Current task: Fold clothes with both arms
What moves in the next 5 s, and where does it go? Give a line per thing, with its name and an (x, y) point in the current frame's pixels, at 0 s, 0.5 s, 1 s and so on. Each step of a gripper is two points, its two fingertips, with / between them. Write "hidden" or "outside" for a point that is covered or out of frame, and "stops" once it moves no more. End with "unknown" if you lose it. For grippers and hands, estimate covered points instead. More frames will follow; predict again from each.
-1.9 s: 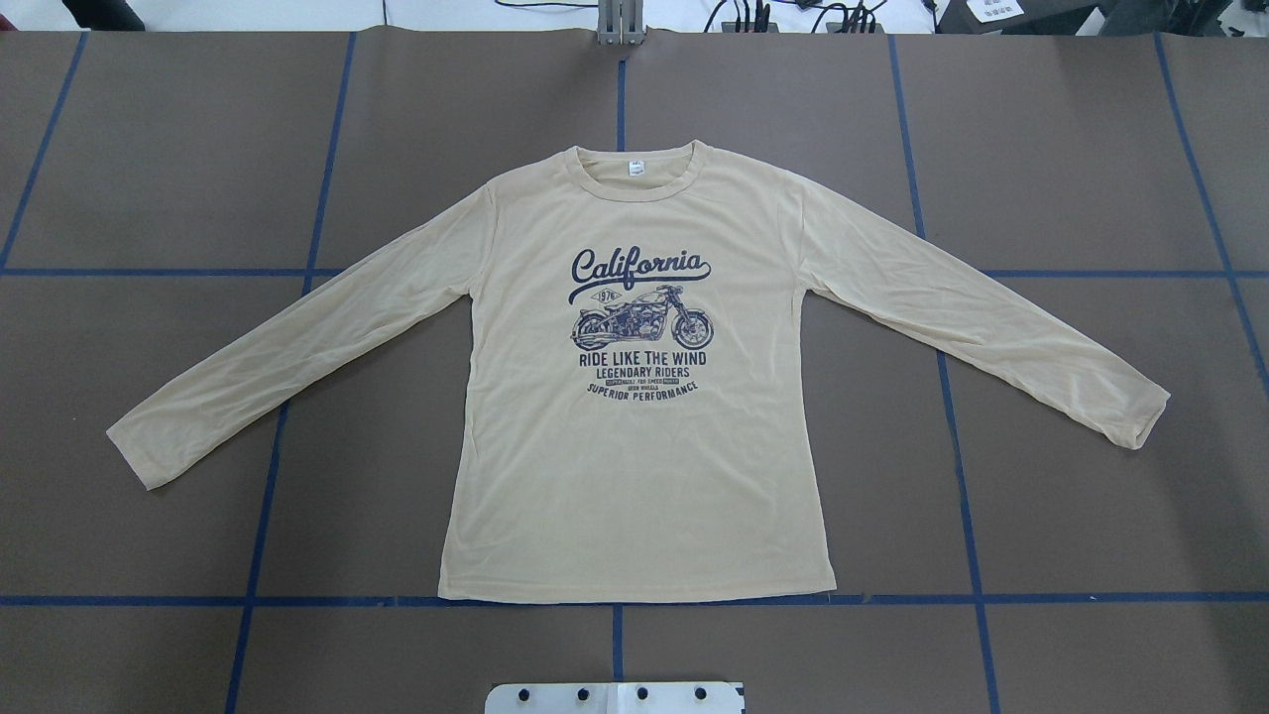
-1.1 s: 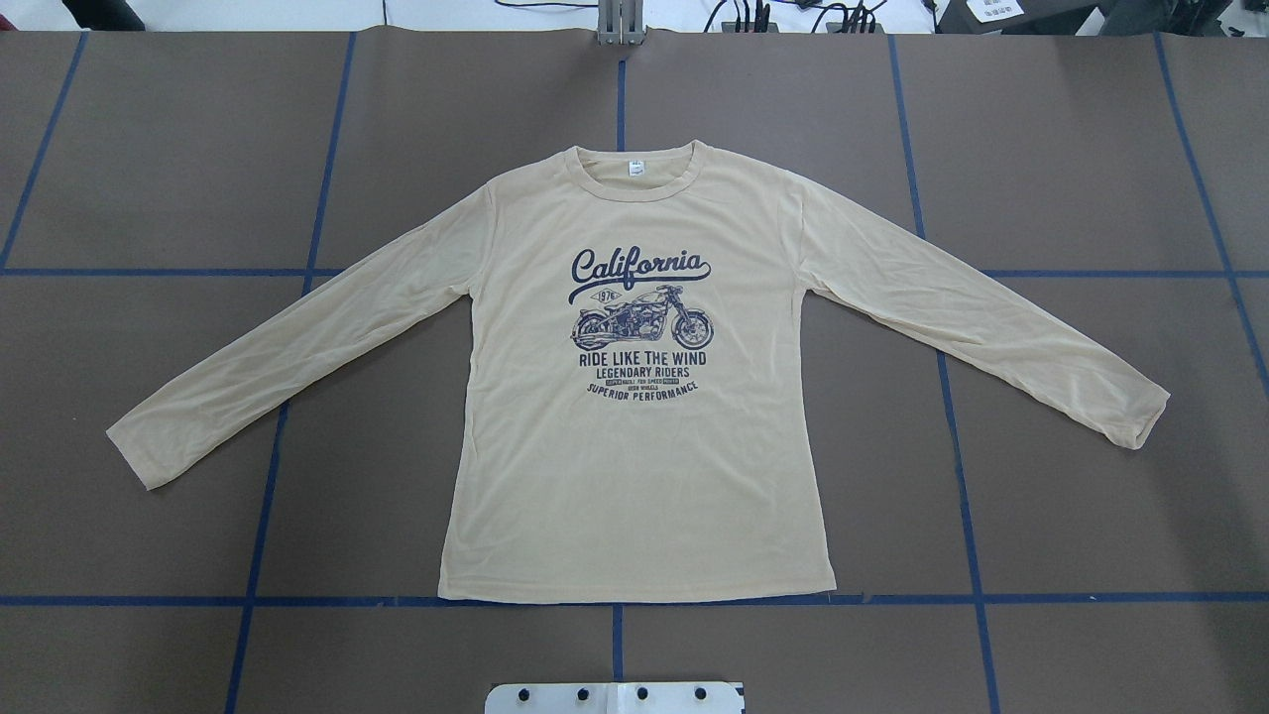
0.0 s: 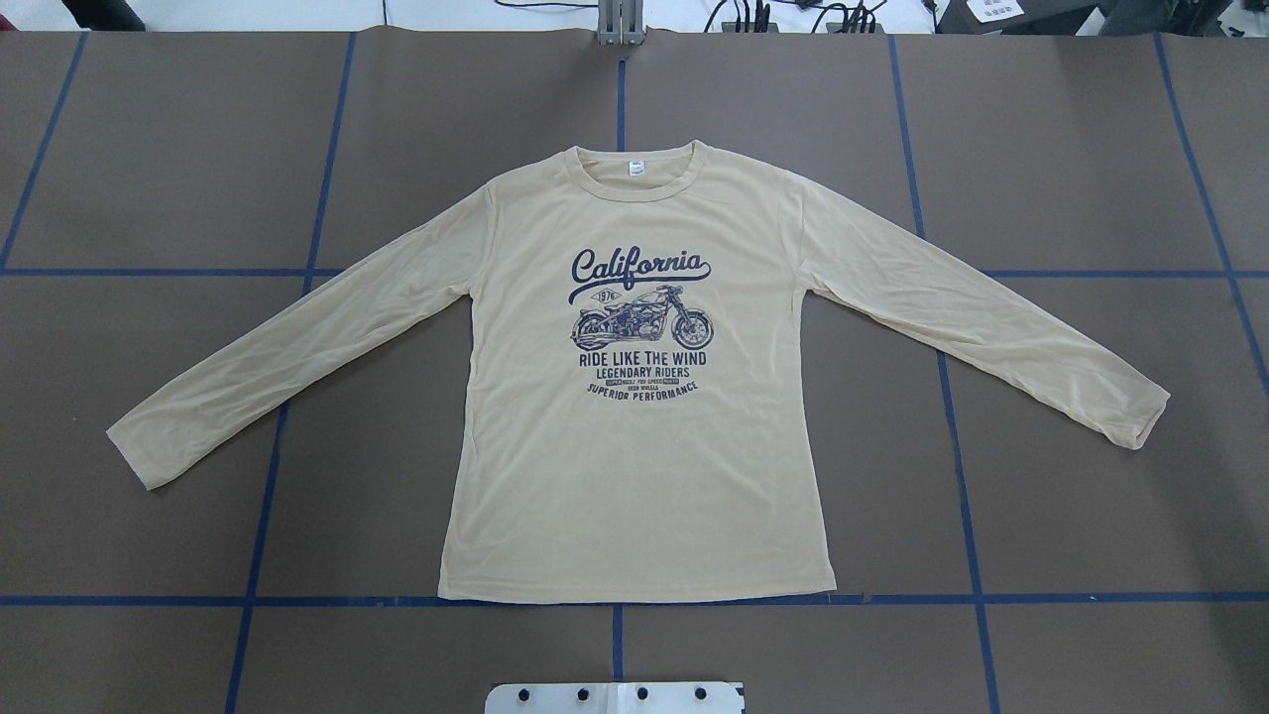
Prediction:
beige long-sleeve shirt: (632, 367) (632, 367) (632, 367) (632, 367) (632, 367) (632, 367) (632, 367) (625, 366) (616, 365) (598, 365) (585, 370)
robot's right gripper: outside (1214, 328)/outside (1140, 353)/(1196, 353) (1138, 376)/(1187, 376) (1135, 387)/(1178, 385) (1136, 392)/(1171, 390) (1147, 390)/(1149, 390) (1102, 355)/(1104, 355) (978, 232)/(979, 232) (783, 133)/(785, 133) (617, 125)/(619, 125)

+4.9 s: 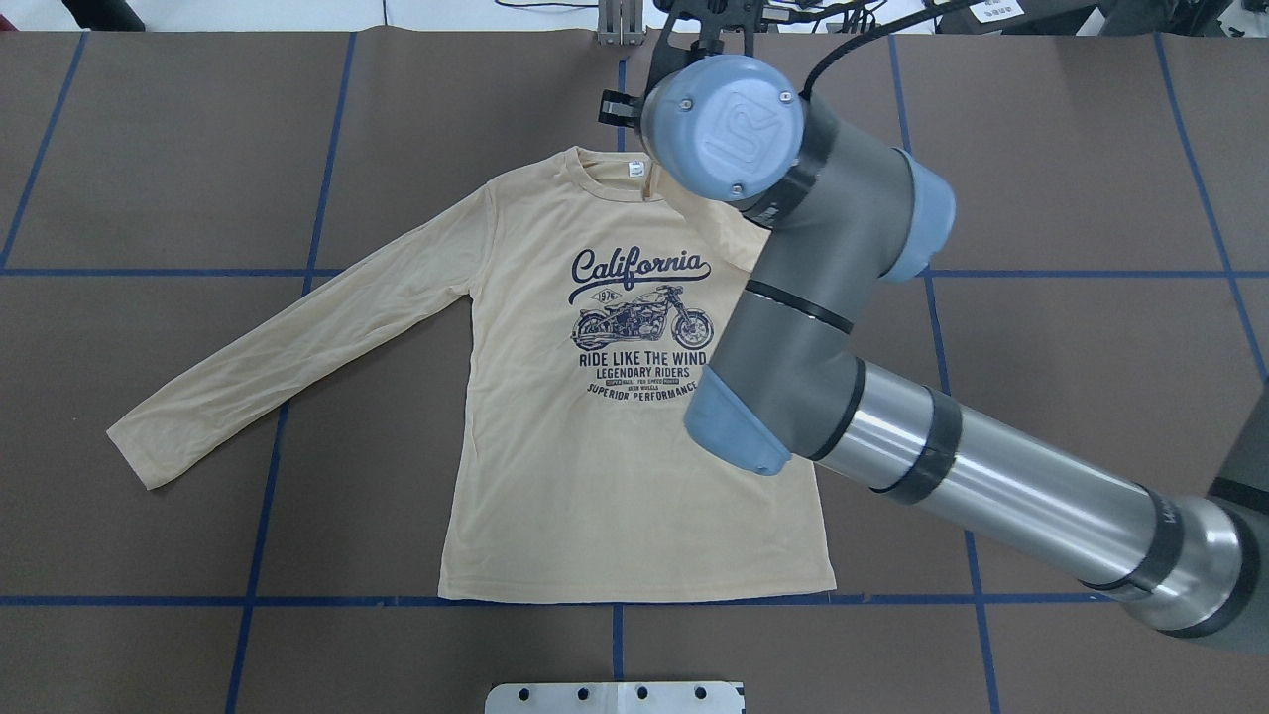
robot's left gripper: outside outside outside outside outside outside (31, 335)/(98, 375) (85, 400)/(152, 434) (120, 441)/(173, 467) (133, 445)/(171, 465) (132, 449)/(168, 468)
robot's right gripper: (653, 120)/(655, 121) (517, 151)/(519, 152) (453, 167)/(457, 169) (396, 131)/(462, 159) (505, 112)/(585, 138) (758, 144)/(844, 151) (1046, 213)/(1131, 201) (1226, 283)/outside (1240, 288)/outside stops

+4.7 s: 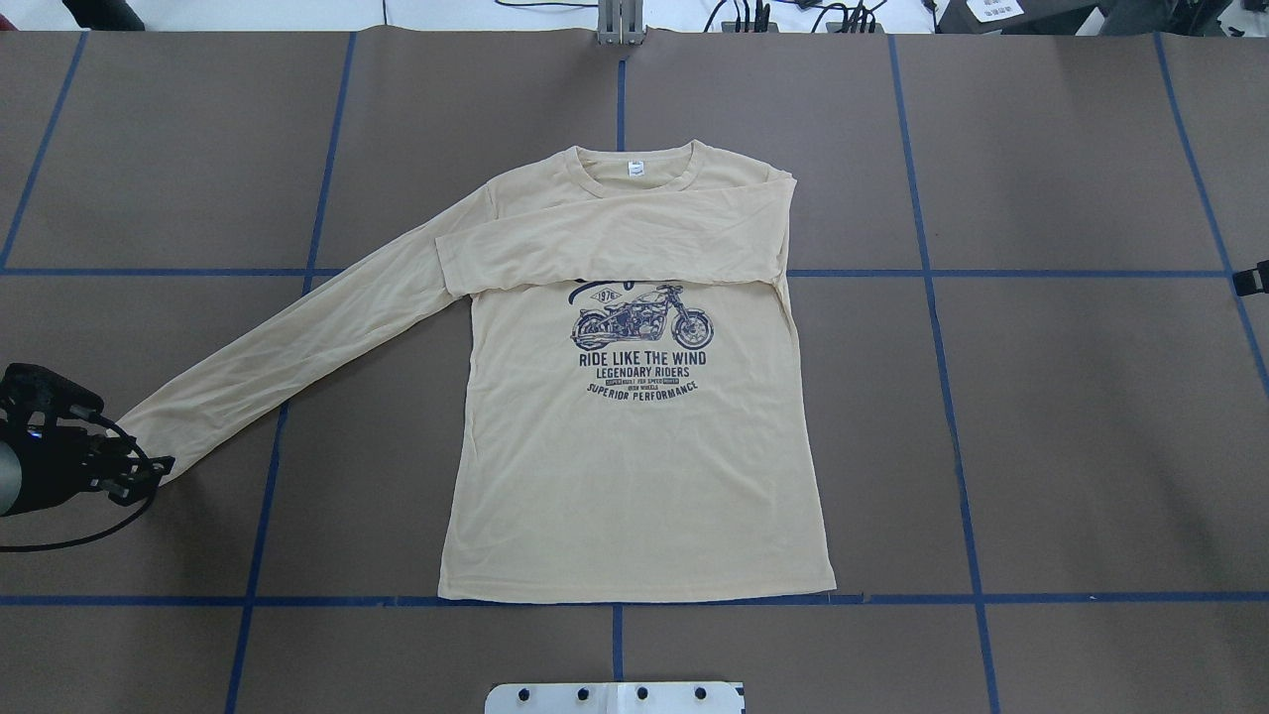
beige long-sleeve shirt: (577, 375) (577, 375) (577, 375) (577, 375) (580, 375) (597, 374) (613, 373) (628, 375) stops
robot's left gripper: (133, 446)/(170, 465) (134, 451)/(169, 471) (138, 460)/(166, 476) (143, 468)/(158, 476) (162, 470)/(162, 471) (210, 411)/(211, 412) (359, 245)/(359, 245) (532, 140)/(532, 141) (677, 138)/(678, 138) (765, 190)/(789, 189) (732, 202)/(812, 206)

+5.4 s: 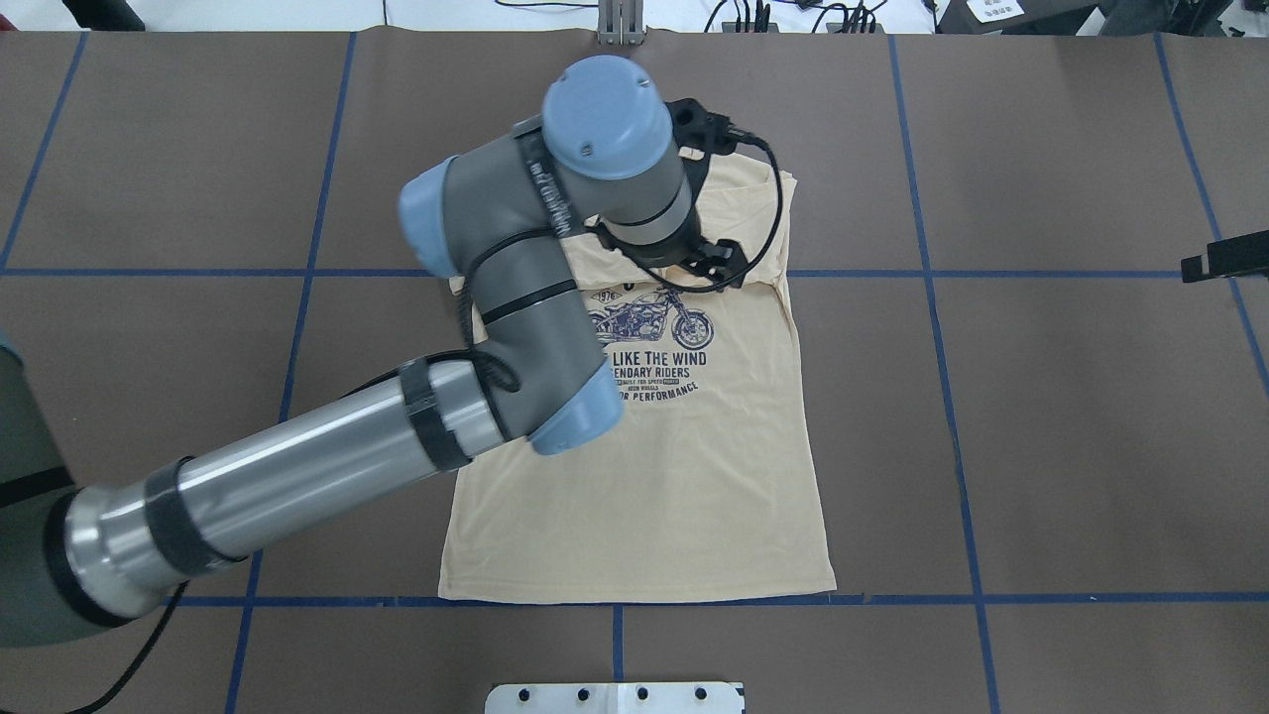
robot's left gripper: (647, 260)/(719, 282) (453, 336)/(523, 362) (414, 439)/(491, 444) (430, 531)/(501, 529) (435, 547)/(479, 546) (438, 566)/(477, 566) (439, 584)/(471, 585) (434, 587)/(466, 587) (447, 590)/(452, 590) stops
robot's right gripper: (1184, 271)/(1263, 270) (1043, 328)/(1123, 335) (929, 419)/(1009, 431) (889, 471)/(969, 482) (884, 479)/(964, 489) (884, 479)/(963, 489) (884, 479)/(963, 489) (883, 480)/(963, 489) (882, 485)/(961, 494) (870, 505)/(948, 515) (819, 535)/(885, 549)

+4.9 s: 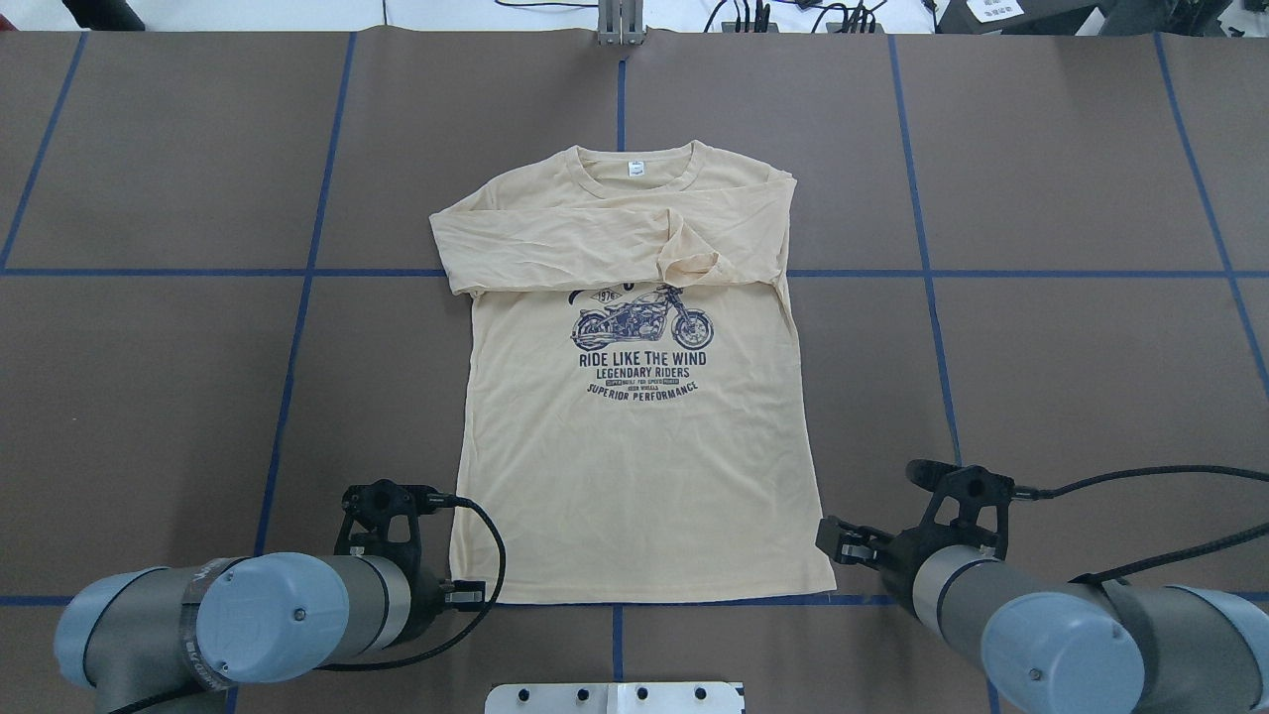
beige long-sleeve shirt: (632, 379) (632, 379) (632, 379) (632, 379) (632, 379) (634, 379) (630, 422) (624, 476) (618, 444) (612, 390) (611, 375)
robot's left gripper: (456, 590)/(457, 590) (461, 590)/(462, 590) (463, 591)/(465, 591) (463, 591)/(464, 591) (461, 591)/(462, 591) (465, 591)/(466, 591) (454, 625)/(456, 625) (397, 709)/(398, 710) (442, 546)/(443, 546) (403, 376)/(404, 376) (420, 302)/(421, 302)
robot's right gripper: (829, 526)/(899, 539) (805, 556)/(864, 568) (802, 568)/(853, 577) (801, 572)/(842, 580) (800, 572)/(832, 577) (808, 567)/(809, 567) (836, 579)/(836, 580) (884, 642)/(885, 642) (794, 484)/(794, 484) (780, 337)/(781, 337) (767, 261)/(767, 262)

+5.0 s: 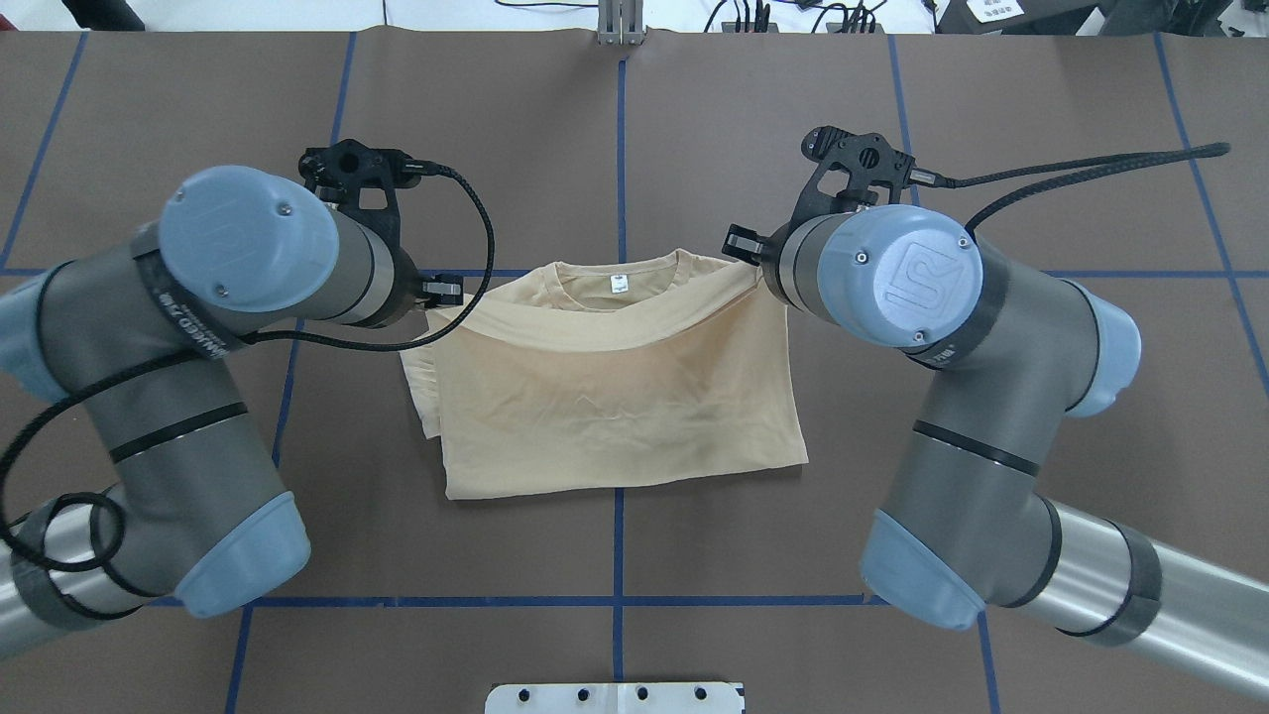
beige long-sleeve shirt: (611, 375) (611, 376) (611, 378) (611, 379) (611, 379) (611, 379) (611, 379) (611, 379) (611, 379) (604, 373) (587, 348)
robot's left gripper: (421, 301)/(422, 301) (437, 291)/(438, 291) (417, 276)/(451, 283) (375, 361)/(452, 369) (411, 454)/(477, 456) (438, 459)/(485, 461) (453, 460)/(484, 462) (450, 466)/(479, 468) (464, 475)/(467, 476) (441, 446)/(442, 446) (411, 312)/(412, 312)
robot's right gripper: (766, 260)/(767, 261) (755, 253)/(756, 253) (735, 226)/(784, 241) (803, 237)/(878, 251) (826, 242)/(902, 254) stops

